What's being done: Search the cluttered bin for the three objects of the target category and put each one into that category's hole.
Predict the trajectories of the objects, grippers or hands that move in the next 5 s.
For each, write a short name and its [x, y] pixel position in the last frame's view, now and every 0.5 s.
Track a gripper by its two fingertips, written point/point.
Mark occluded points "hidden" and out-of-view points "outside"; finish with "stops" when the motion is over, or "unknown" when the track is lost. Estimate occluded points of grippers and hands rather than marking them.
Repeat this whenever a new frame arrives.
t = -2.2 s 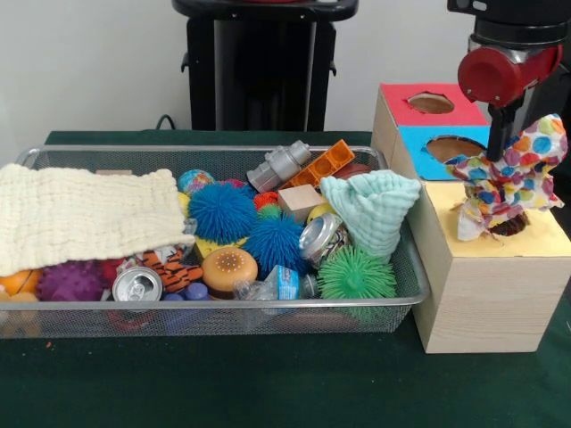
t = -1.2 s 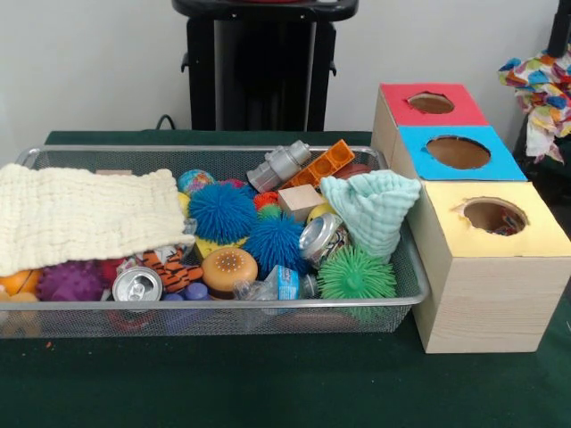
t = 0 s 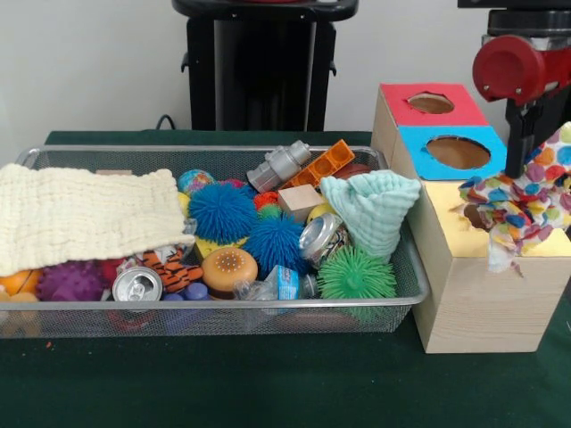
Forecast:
crumpled polka-dot paper: [524, 198] [500, 210] [478, 211] [478, 205] [489, 195] [493, 176] [496, 174] [498, 195] [502, 194] [495, 190] [493, 189]
gripper: [519, 173]/[519, 173] [493, 193]/[493, 193] [458, 195]/[458, 195] [452, 192]/[452, 192] [470, 184]/[470, 184] [482, 172]/[482, 172] [492, 165]/[492, 165] [512, 174]/[498, 181] [530, 171]/[515, 176] [543, 139]/[528, 143] [527, 92]/[510, 94]

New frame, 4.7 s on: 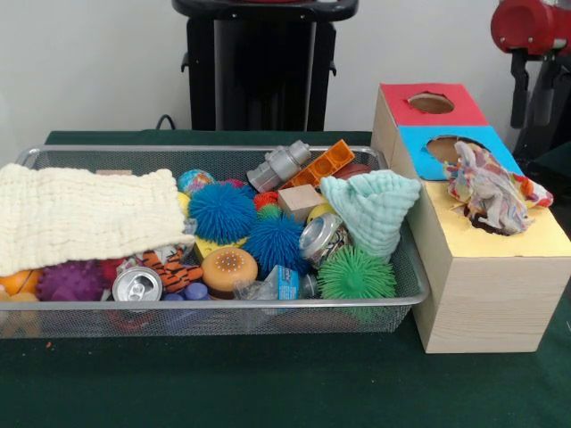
gripper: [538, 122]/[523, 124] [513, 73]/[494, 74] [459, 37]/[430, 37] [394, 29]/[354, 24] [277, 59]/[224, 52] [138, 99]/[77, 91] [42, 151]/outside outside [54, 204]/[4, 199] [108, 219]/[67, 217] [111, 247]/[73, 248]

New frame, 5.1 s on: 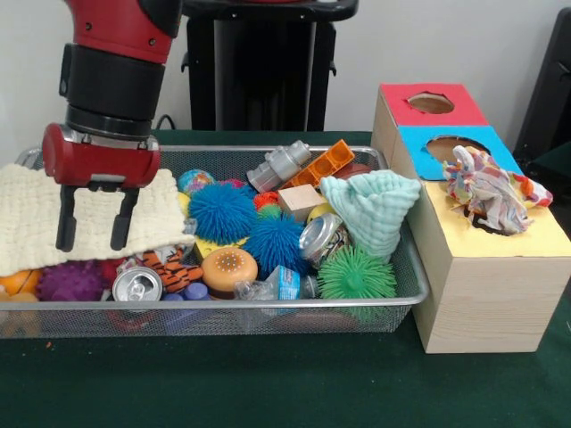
cream cloth: [87, 217] [87, 217] [87, 217] [87, 217] [88, 216] [90, 218] [93, 216] [95, 212] [103, 203] [115, 194] [133, 191]
gripper: [109, 249]/[70, 250] [98, 255]/[61, 258] [84, 252]/[48, 254] [68, 241]/[33, 243] [77, 238]/[46, 241] [86, 247]/[56, 251] [78, 253]/[78, 253] [77, 237]/[77, 237] [103, 197]/[103, 197] [151, 171]/[151, 171] [186, 160]/[186, 160]

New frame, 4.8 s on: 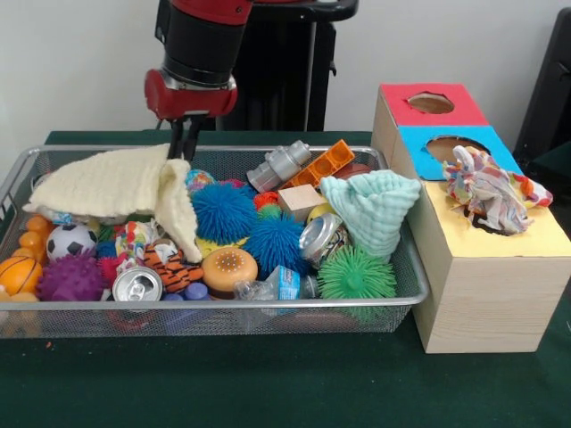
cream cloth: [124, 192] [146, 191] [162, 190] [166, 192] stops
gripper: [180, 163]/[180, 163] [191, 156]/[191, 156] [206, 152]/[203, 152] [216, 153]/[191, 157] [198, 139]/[167, 140] [198, 131]/[162, 130] [198, 188]/[168, 193] [194, 214]/[165, 221] [164, 218]/[134, 223] [142, 223]/[110, 227] [131, 243]/[98, 248]

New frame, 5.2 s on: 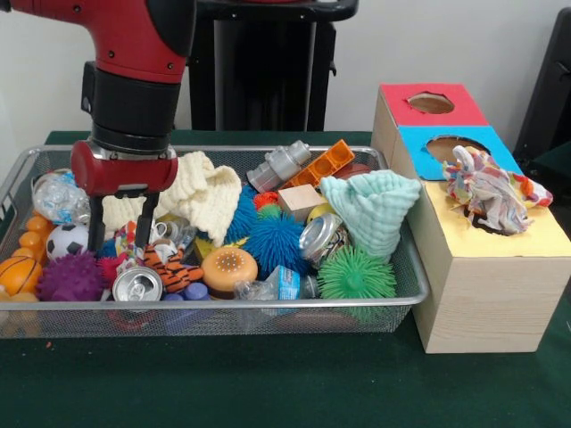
crumpled polka-dot paper: [137, 249] [137, 249] [137, 249] [135, 250] [135, 253] [138, 256] [145, 259] [157, 260] [192, 227] [254, 170] [337, 129]
multicoloured spiky caterpillar toy: [111, 254] [111, 254] [111, 254] [110, 255] [108, 257] [109, 259] [115, 258] [124, 256] [153, 247] [225, 230] [320, 209]
striped tiger toy: [171, 267] [171, 267] [171, 267] [171, 267] [173, 267] [176, 270] [183, 272] [196, 272] [224, 271] [232, 271] [242, 268]
gripper: [131, 247]/[99, 252] [136, 246]/[104, 252] [138, 236]/[107, 242] [142, 238]/[113, 246] [141, 246]/[111, 255] [155, 257]/[124, 266] [154, 268]/[142, 272] [155, 270]/[155, 270] [188, 234]/[188, 234] [234, 172]/[234, 172] [350, 124]/[350, 124]

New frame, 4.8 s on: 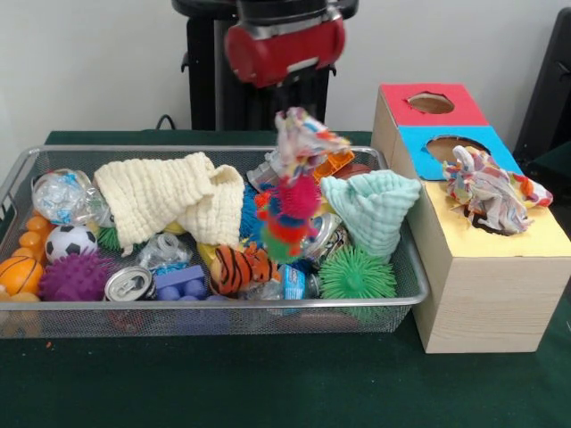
crumpled polka-dot paper: [306, 142] [383, 111] [405, 101] [391, 118] [396, 152] [410, 183] [408, 175] [420, 151] [457, 133] [470, 141] [463, 151]
multicoloured spiky caterpillar toy: [289, 218] [366, 196] [380, 185] [361, 197] [369, 227] [388, 253] [388, 249] [393, 225] [416, 208] [423, 209] [416, 212]
gripper: [293, 147]/[293, 147] [399, 105]/[399, 105] [403, 105]/[403, 105] [377, 119]/[377, 119] [381, 165]/[381, 165] [404, 188]/[404, 188] [401, 180]/[401, 180] [400, 156]/[400, 156] [446, 135]/[446, 135] [466, 141]/[466, 141] [453, 151]/[453, 151]

